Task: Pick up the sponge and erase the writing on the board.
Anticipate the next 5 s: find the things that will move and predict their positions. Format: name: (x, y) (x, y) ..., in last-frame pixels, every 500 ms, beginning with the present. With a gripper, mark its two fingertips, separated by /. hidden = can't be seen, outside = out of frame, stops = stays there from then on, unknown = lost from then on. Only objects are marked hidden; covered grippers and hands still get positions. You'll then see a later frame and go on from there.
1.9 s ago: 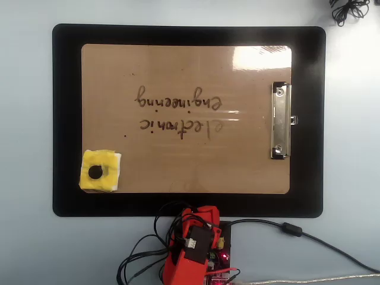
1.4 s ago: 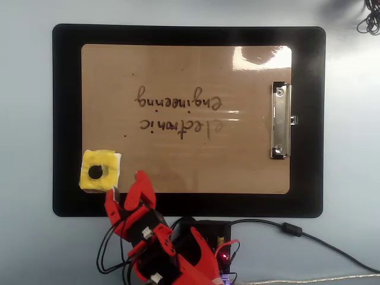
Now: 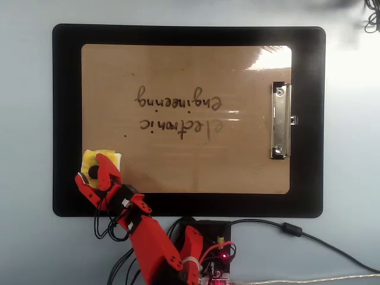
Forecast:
yellow sponge with black knob: (100, 170) (107, 165) (115, 160) (123, 154) (176, 107) (195, 90) (214, 93) (211, 135) (211, 145) (217, 138) (219, 124)
red robot gripper: (80, 175)/(98, 156) (90, 165)/(105, 151) (100, 156)/(112, 146) (110, 147)/(119, 141) (167, 95)/(176, 93) (191, 76)/(200, 76) (213, 79)/(222, 79) (210, 120)/(219, 121) (210, 131)/(219, 133) (218, 124)/(227, 127) (220, 110)/(228, 112)

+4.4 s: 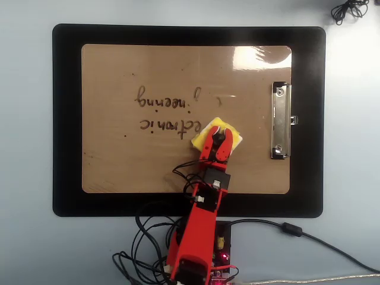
yellow sponge with black knob: (217, 141) (219, 126) (221, 112) (211, 102) (200, 92) (190, 82) (186, 104) (182, 127) (176, 126) (171, 151) (173, 149)
red robot gripper: (218, 127)/(226, 129) (220, 113)/(228, 115) (221, 99)/(230, 101) (210, 88)/(219, 89) (199, 77)/(208, 78) (188, 66)/(197, 66) (183, 89)/(192, 89) (179, 113)/(188, 112) (172, 110)/(180, 110) (167, 138)/(176, 137) (169, 136)/(178, 135)

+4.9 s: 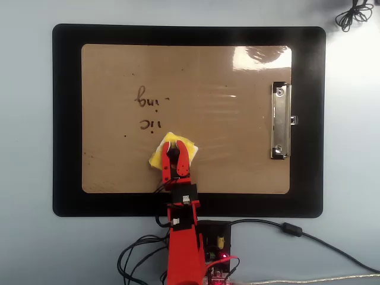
yellow sponge with black knob: (173, 156) (174, 125) (170, 97) (155, 91) (148, 107) (139, 113) (120, 84) (139, 92) (137, 135) (111, 166) (108, 175)
red robot gripper: (169, 142)/(178, 141) (169, 112)/(178, 111) (164, 84)/(173, 83) (148, 77)/(157, 76) (141, 94)/(150, 92) (131, 100)/(140, 97) (111, 72)/(119, 69) (131, 78)/(140, 75) (129, 122)/(138, 119) (99, 156)/(107, 151) (90, 168)/(102, 159)

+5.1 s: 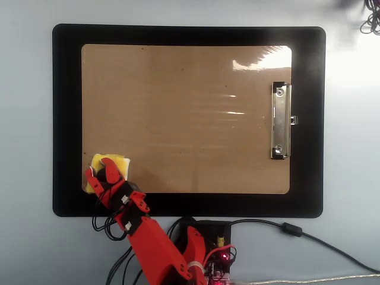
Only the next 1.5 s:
red robot gripper: (90, 169)/(102, 160) (83, 130)/(107, 120) (189, 203)/(196, 202) (190, 194)/(197, 192)

